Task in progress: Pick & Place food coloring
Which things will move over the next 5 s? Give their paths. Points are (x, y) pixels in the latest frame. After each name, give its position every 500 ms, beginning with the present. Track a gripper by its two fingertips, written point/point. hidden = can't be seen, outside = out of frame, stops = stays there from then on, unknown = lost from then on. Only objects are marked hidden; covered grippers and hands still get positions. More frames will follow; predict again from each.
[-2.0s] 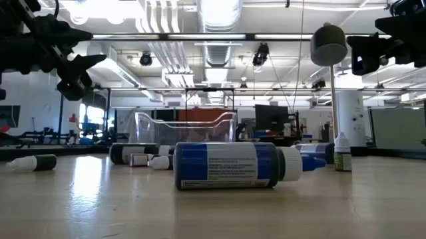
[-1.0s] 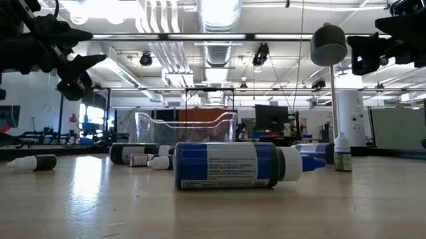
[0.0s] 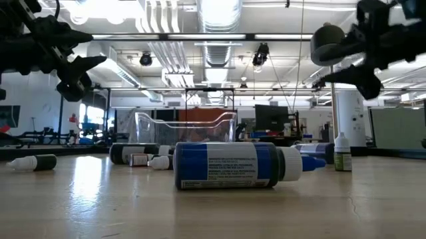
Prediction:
purple food coloring bottle: (309, 153) (309, 153) (309, 153) (309, 153) (311, 153) (313, 153) (290, 115) (255, 101) (218, 94) (217, 108) (214, 129)
robot's right gripper: (316, 65)/(320, 82) (319, 123)/(334, 124) (294, 134)/(312, 139) (291, 155)/(308, 156) (290, 157)/(308, 159) (293, 157)/(306, 159) (272, 118)/(280, 120) (228, 62)/(234, 67) (210, 79)/(216, 82) (208, 98)/(216, 101) (217, 109)/(226, 110)

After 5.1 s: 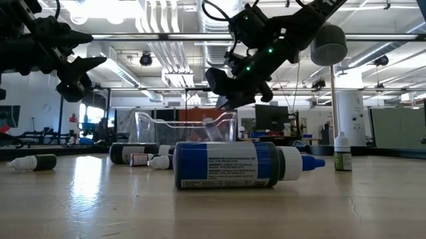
purple food coloring bottle: (213, 133) (212, 138) (212, 142) hidden hidden hidden hidden hidden hidden (205, 113) (195, 64)
clear plastic bin: (186, 134) (186, 134) (187, 134) (190, 134) (196, 134) (201, 134) stops
robot's right gripper: (217, 107)/(225, 108) (208, 93)/(215, 97) (188, 117)/(195, 119) (196, 141)/(203, 141) (217, 146)/(223, 147) (210, 127)/(217, 128) (207, 136)/(217, 138) (215, 148)/(225, 149) (222, 149)/(227, 149) (211, 115)/(216, 116) (198, 71)/(202, 75)

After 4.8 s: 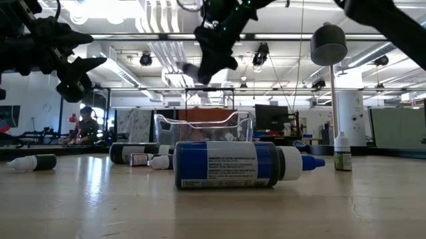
purple food coloring bottle: (194, 72) (198, 53) (197, 49) (197, 45) (196, 41) (197, 39) (197, 38) (197, 37) (198, 41) (192, 62) (180, 99)
robot's left gripper: (102, 67)/(95, 52) (104, 67)/(97, 53) (112, 39)/(108, 24) (125, 42)/(125, 28) (165, 47)/(168, 37) (176, 29)/(177, 17) (192, 26)/(193, 14) (193, 27)/(193, 20) (193, 28)/(194, 22) (189, 46)/(191, 42) (175, 89)/(179, 89)
robot's right gripper: (199, 75)/(203, 78) (203, 57)/(206, 62) (202, 51)/(207, 58) (200, 51)/(205, 58) (196, 43)/(202, 52) (196, 39)/(202, 48) (196, 39)/(202, 49) (197, 40)/(203, 49) (200, 45)/(207, 55) (228, 75)/(241, 85) (226, 74)/(239, 83)

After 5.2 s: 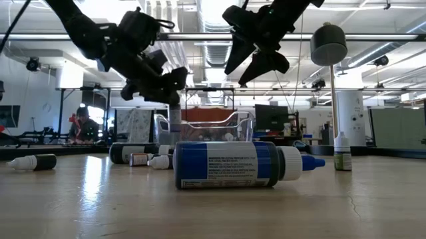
purple food coloring bottle: (174, 114) (173, 130) (168, 131) stops
blue food coloring bottle: (244, 165) (244, 165) (244, 165) (244, 165) (244, 165) (244, 165) (244, 165) (244, 165) (244, 165) (237, 131) (225, 75)
clear plastic bin: (204, 134) (203, 133) (198, 127) (205, 132) stops
robot's left gripper: (173, 98)/(177, 97) (173, 112)/(177, 112) (169, 117)/(176, 117) (175, 106)/(182, 105) (180, 83)/(187, 80) (137, 100)/(135, 96) (96, 126)/(92, 123) (85, 139)/(78, 139) stops
robot's right gripper: (226, 74)/(239, 83) (227, 75)/(240, 84) (228, 76)/(241, 85) (228, 76)/(241, 85) (228, 76)/(240, 85) (239, 91)/(240, 98) (288, 101)/(277, 107) (323, 128)/(297, 134) (288, 163)/(273, 163) (285, 165)/(279, 165) (245, 48)/(250, 63)

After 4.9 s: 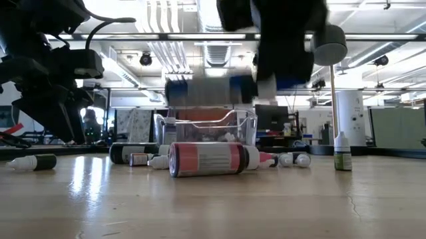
blue food coloring bottle: (228, 90) (236, 60) (275, 78) (314, 95) (335, 105) hidden hidden hidden hidden hidden hidden
robot's left gripper: (82, 140)/(75, 140) (88, 138)/(82, 138) (92, 137)/(88, 137) (94, 136)/(92, 136) (95, 135)/(93, 135) (96, 135)/(93, 135) (96, 135)/(93, 135) (96, 135)/(93, 135) (96, 135)/(93, 135) (100, 132)/(101, 128) (103, 125)/(108, 118)
robot's right gripper: (258, 78)/(260, 90) (235, 44)/(244, 52) (286, 77)/(293, 80) (338, 89)/(342, 92) (386, 74)/(394, 77) outside outside outside (405, 70)/(395, 85) outside outside

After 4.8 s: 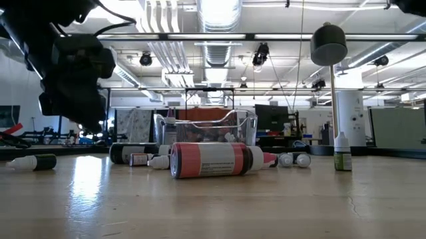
blue food coloring bottle: hidden hidden hidden hidden hidden hidden (331, 55) (256, 41) (240, 77) (231, 107) (236, 123)
robot's left gripper: (102, 128)/(106, 121) (103, 124)/(109, 117) (106, 121)/(112, 113) (106, 121)/(111, 113) (107, 121)/(112, 112) (107, 121)/(112, 113) (100, 122)/(105, 113) (93, 117)/(100, 107) (107, 85)/(114, 73) (108, 61)/(112, 48) (105, 62)/(109, 50)
robot's right gripper: outside outside outside outside outside outside (334, 29)/(342, 34) (260, 25)/(266, 29) (234, 64)/(240, 67) (232, 97)/(238, 98) (233, 106)/(239, 107)

